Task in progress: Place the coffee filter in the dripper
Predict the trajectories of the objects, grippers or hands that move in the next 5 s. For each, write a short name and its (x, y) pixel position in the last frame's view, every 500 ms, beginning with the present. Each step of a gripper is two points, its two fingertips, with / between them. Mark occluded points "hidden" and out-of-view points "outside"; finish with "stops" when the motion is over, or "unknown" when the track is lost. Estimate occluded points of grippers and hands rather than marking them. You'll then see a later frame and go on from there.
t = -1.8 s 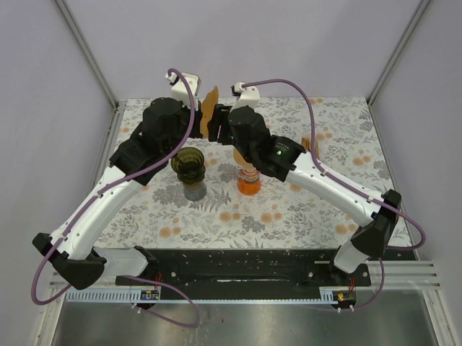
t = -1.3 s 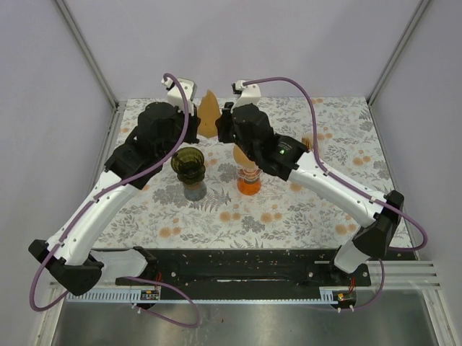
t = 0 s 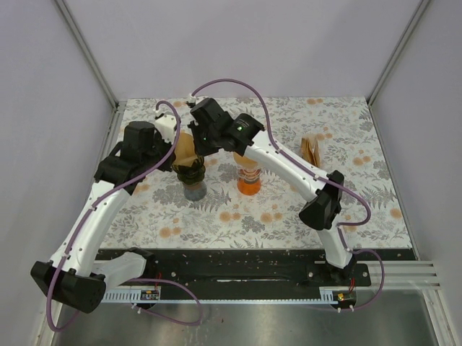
brown paper coffee filter: (185, 149) (186, 152) (188, 155) (189, 157) (188, 158) (187, 158) (189, 158) (190, 157) stops
robot's left gripper: (174, 157)/(174, 157) (174, 159)/(174, 159) (176, 160)/(177, 161) (167, 156)/(181, 162) (170, 150)/(186, 158) (178, 147)/(187, 153) (187, 150)/(188, 151) (186, 150)/(187, 151) (179, 149)/(186, 156) (175, 146)/(189, 157) (173, 144)/(188, 156)
robot's right gripper: (197, 151)/(197, 151) (195, 153)/(198, 152) (194, 152)/(197, 151) (196, 153)/(196, 153) (196, 154)/(196, 154) (197, 153)/(197, 153) (196, 153)/(196, 153) (193, 154)/(201, 151) (192, 154)/(204, 149) (192, 153)/(207, 147) (196, 150)/(206, 146)

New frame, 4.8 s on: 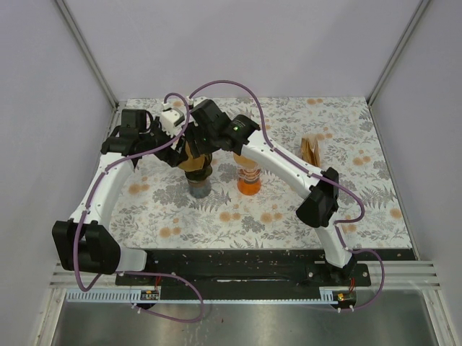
robot's left gripper: (173, 145)/(188, 157) (174, 141)/(189, 154) (175, 143)/(189, 154) (173, 141)/(189, 155) (170, 138)/(188, 153) (160, 133)/(180, 143) (164, 144)/(180, 149) (166, 146)/(180, 149) (174, 143)/(184, 148) (184, 146)/(187, 147) (186, 147)/(186, 147)
robot's right gripper: (192, 152)/(208, 145) (201, 150)/(209, 147) (199, 151)/(210, 147) (197, 147)/(210, 141) (198, 139)/(203, 136) (192, 152)/(192, 152) (194, 164)/(194, 164) (192, 164)/(192, 164) (190, 165)/(190, 165) stops

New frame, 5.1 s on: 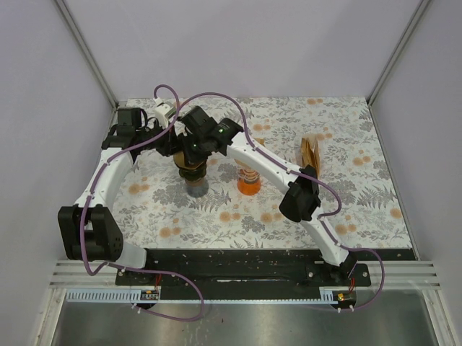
robot's left gripper: (186, 146)/(186, 147) (185, 146)/(185, 146) (184, 146)/(185, 146) (184, 146)/(185, 146) (184, 146)/(185, 147) (183, 144)/(186, 147) (185, 146)/(185, 146) (176, 141)/(189, 150) (166, 130)/(181, 141) (163, 130)/(179, 140) (143, 121)/(166, 130)
robot's right gripper: (186, 164)/(189, 163) (189, 156)/(193, 155) (190, 151)/(202, 146) (195, 144)/(207, 139) (196, 152)/(199, 150) (194, 152)/(196, 151) (195, 151)/(197, 150) (194, 151)/(196, 150) (193, 155)/(201, 150) (187, 150)/(202, 141) (205, 132)/(228, 118)

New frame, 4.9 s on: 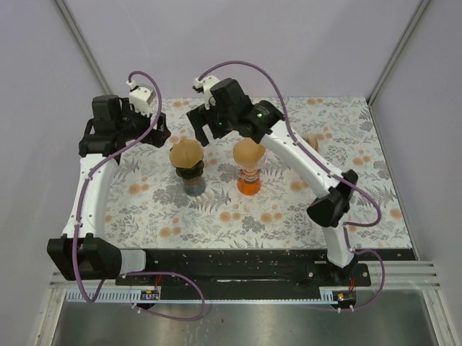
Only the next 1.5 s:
robot's left gripper: (147, 123)/(169, 132) (112, 133)/(140, 133) (118, 166)/(142, 161) (124, 167)/(147, 162)
robot's right gripper: (198, 137)/(219, 123) (321, 124)/(348, 129) (337, 152)/(361, 162) (337, 154)/(360, 164)

